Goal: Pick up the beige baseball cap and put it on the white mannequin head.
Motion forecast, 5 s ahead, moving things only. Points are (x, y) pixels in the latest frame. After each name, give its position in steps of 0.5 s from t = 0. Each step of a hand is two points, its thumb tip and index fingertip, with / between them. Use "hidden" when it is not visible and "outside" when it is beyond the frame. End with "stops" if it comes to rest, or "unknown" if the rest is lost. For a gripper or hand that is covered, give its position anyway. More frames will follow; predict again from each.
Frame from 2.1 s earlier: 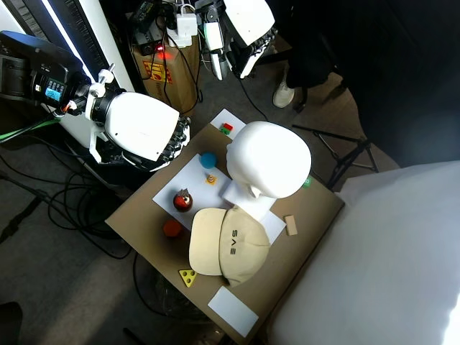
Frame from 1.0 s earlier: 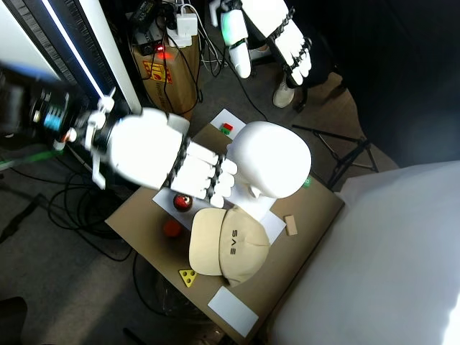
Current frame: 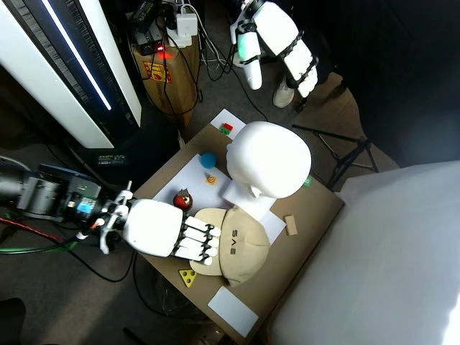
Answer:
beige baseball cap: (230, 245) (230, 245) (231, 246) (233, 247) (234, 247) (234, 247) (236, 248) (243, 247) (264, 246) (304, 232) (310, 190)
left robot hand: (188, 221)/(219, 232) (204, 223)/(232, 228) (215, 229)/(241, 235) (219, 231)/(244, 238) (220, 231)/(243, 237) (224, 234)/(235, 233) (226, 234)/(237, 234) (240, 231)/(256, 229) (264, 224)/(286, 218) (301, 196)/(329, 187) (291, 136)/(320, 129)
right robot hand: (255, 88)/(303, 96) (251, 96)/(297, 107) (249, 99)/(293, 110) (243, 100)/(287, 112) (241, 105)/(285, 115) (247, 107)/(291, 119) (244, 106)/(288, 119) (252, 112)/(295, 119) (257, 114)/(299, 118) (257, 115)/(297, 119) (255, 115)/(295, 120)

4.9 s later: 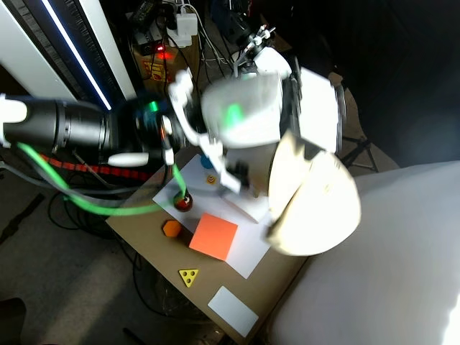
beige baseball cap: (313, 194) (297, 176) (280, 158) (267, 151) (265, 150) (263, 150) stops
left robot hand: (296, 138)/(327, 131) (269, 126)/(294, 122) (242, 115)/(260, 113) (226, 115)/(241, 114) (223, 119)/(238, 116) (221, 120)/(236, 118) (219, 119)/(236, 116) (211, 110)/(234, 106) (200, 105)/(234, 107) (186, 96)/(238, 128) (180, 109)/(225, 145)
right robot hand: (255, 115)/(295, 120) (254, 115)/(295, 120) (253, 115)/(294, 120) (252, 116)/(295, 121) (252, 116)/(296, 121) (256, 113)/(298, 117) (267, 111)/(309, 113) (281, 115)/(325, 117) (292, 110)/(337, 109) (307, 105)/(355, 98) (310, 95)/(347, 90)

